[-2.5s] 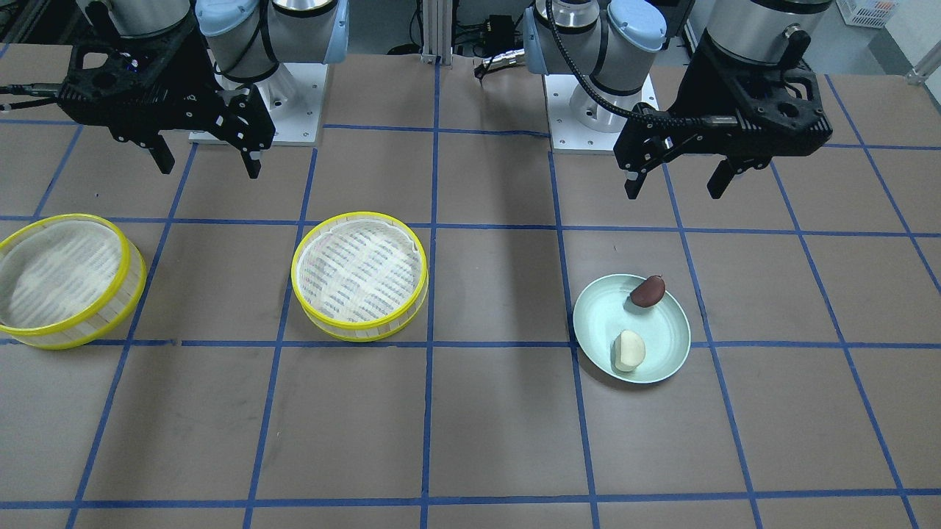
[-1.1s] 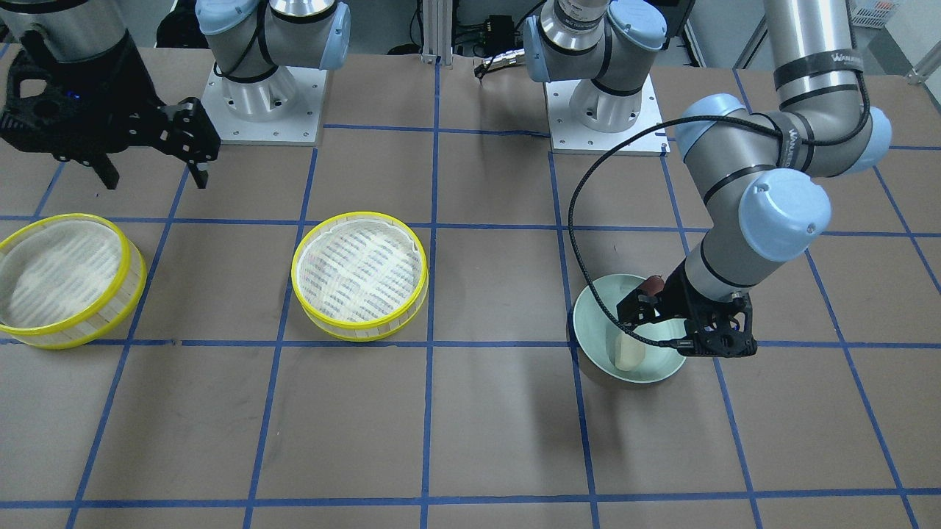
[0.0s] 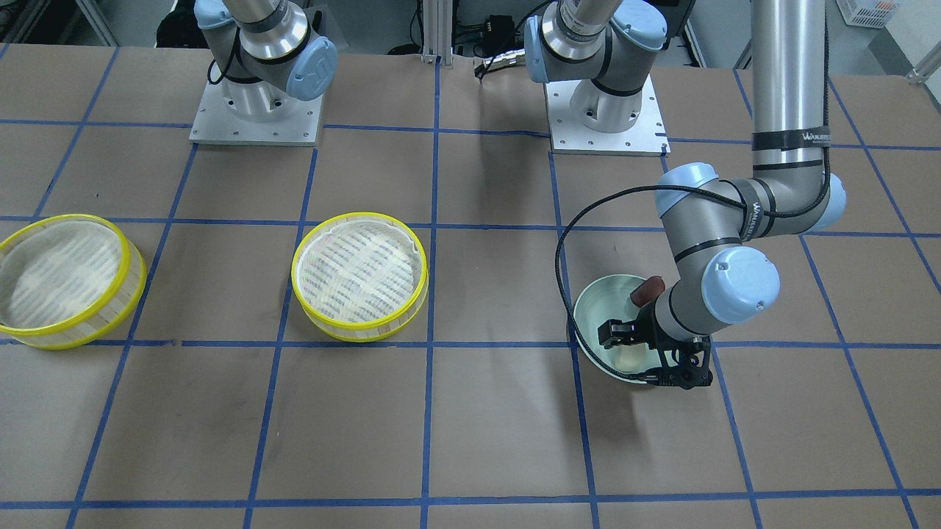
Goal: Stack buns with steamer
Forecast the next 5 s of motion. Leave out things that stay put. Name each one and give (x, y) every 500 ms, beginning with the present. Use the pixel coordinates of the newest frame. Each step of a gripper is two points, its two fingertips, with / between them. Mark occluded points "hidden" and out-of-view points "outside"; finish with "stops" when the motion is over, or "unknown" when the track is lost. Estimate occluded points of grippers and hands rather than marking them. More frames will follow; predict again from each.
white bun: (629, 350) (630, 348) (627, 346) (530, 317) (438, 289) (413, 278) (388, 268) (378, 269) (371, 272) hidden hidden
yellow-rimmed steamer tray: (66, 281) (66, 281) (66, 281) (63, 278) (62, 274) (87, 262) (113, 250) (152, 249) (195, 250) (254, 248) (327, 246)
robot's left gripper: (648, 343)/(605, 343) (637, 347)/(616, 347) (626, 345)/(621, 345) (543, 318)/(538, 318) (438, 279)/(433, 279) (392, 269)/(387, 270) (391, 259)/(358, 266) (397, 251)/(344, 262) (416, 257)/(361, 266) (505, 271)/(446, 281) (642, 283)/(579, 289)
robot's right gripper: outside outside (10, 299)/outside (0, 308)/outside outside outside (25, 272)/(19, 274) (94, 275)/(88, 277) (117, 273)/(110, 275) (182, 258)/(176, 260) (256, 253)/(251, 255)

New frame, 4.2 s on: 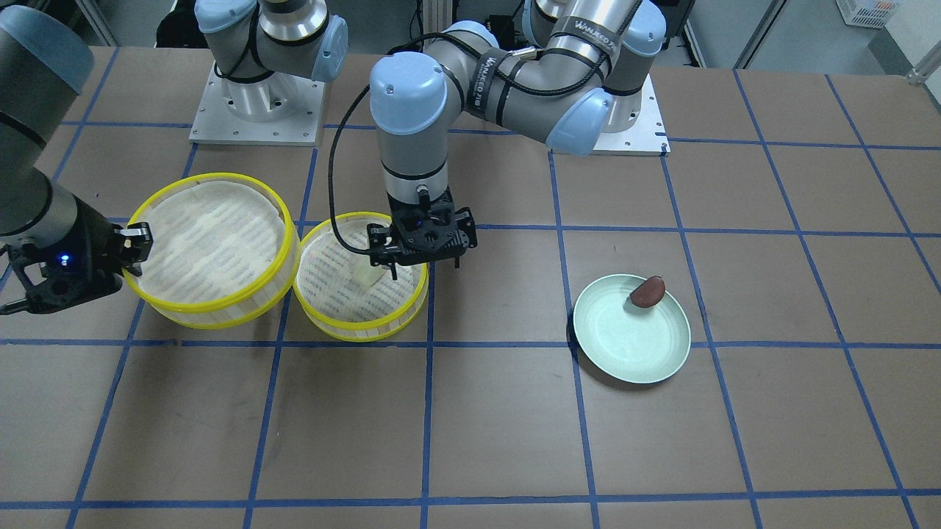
brown bun: (647, 291) (647, 291) (647, 291) (647, 291) (647, 291) (646, 294) (646, 298) (652, 304) (656, 306) (612, 265) (552, 242)
yellow-rimmed steamer tray: (213, 250) (286, 247) (340, 247) (354, 252) stops
robot's left gripper: (450, 265)/(394, 275) (554, 273)/(493, 282) (692, 292)/(629, 297) (705, 309)/(649, 312) (668, 302)/(619, 305) (665, 293)/(618, 298) (656, 295)/(622, 299) (661, 303)/(650, 304) (665, 305)/(655, 306) (639, 264)/(631, 265) (536, 221)/(528, 222)
robot's right gripper: (137, 269)/(131, 271) (218, 252)/(213, 254) (273, 256)/(268, 258) (286, 262)/(280, 263) (288, 267)/(283, 268) (287, 268)/(282, 270) (289, 268)/(284, 269) (290, 266)/(285, 268) (297, 266)/(280, 269) (306, 250)/(245, 262) (284, 185)/(209, 191)

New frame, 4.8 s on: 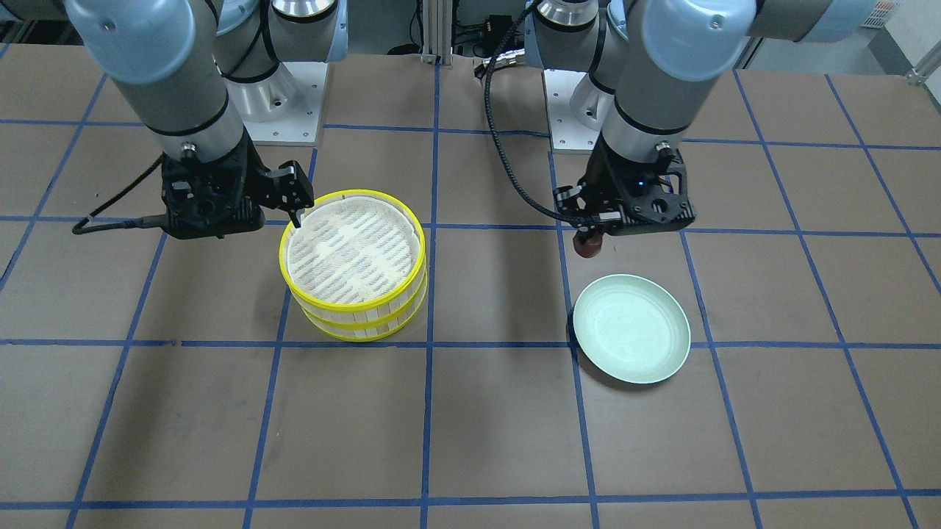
brown bun: (588, 242) (507, 241) (426, 240) (361, 243) (365, 259) (368, 275) (370, 285) stops
robot's left gripper: (591, 237)/(583, 238) (466, 214)/(458, 216) (391, 226)/(384, 228) (384, 233)/(351, 240) (403, 228)/(346, 238) (482, 220)/(418, 224) (622, 176)/(550, 176) (687, 158)/(611, 160) (702, 165)/(626, 166) stops
robot's right gripper: (296, 220)/(227, 230) (276, 149)/(196, 153) (258, 134)/(175, 130) (250, 140)/(166, 135) stops

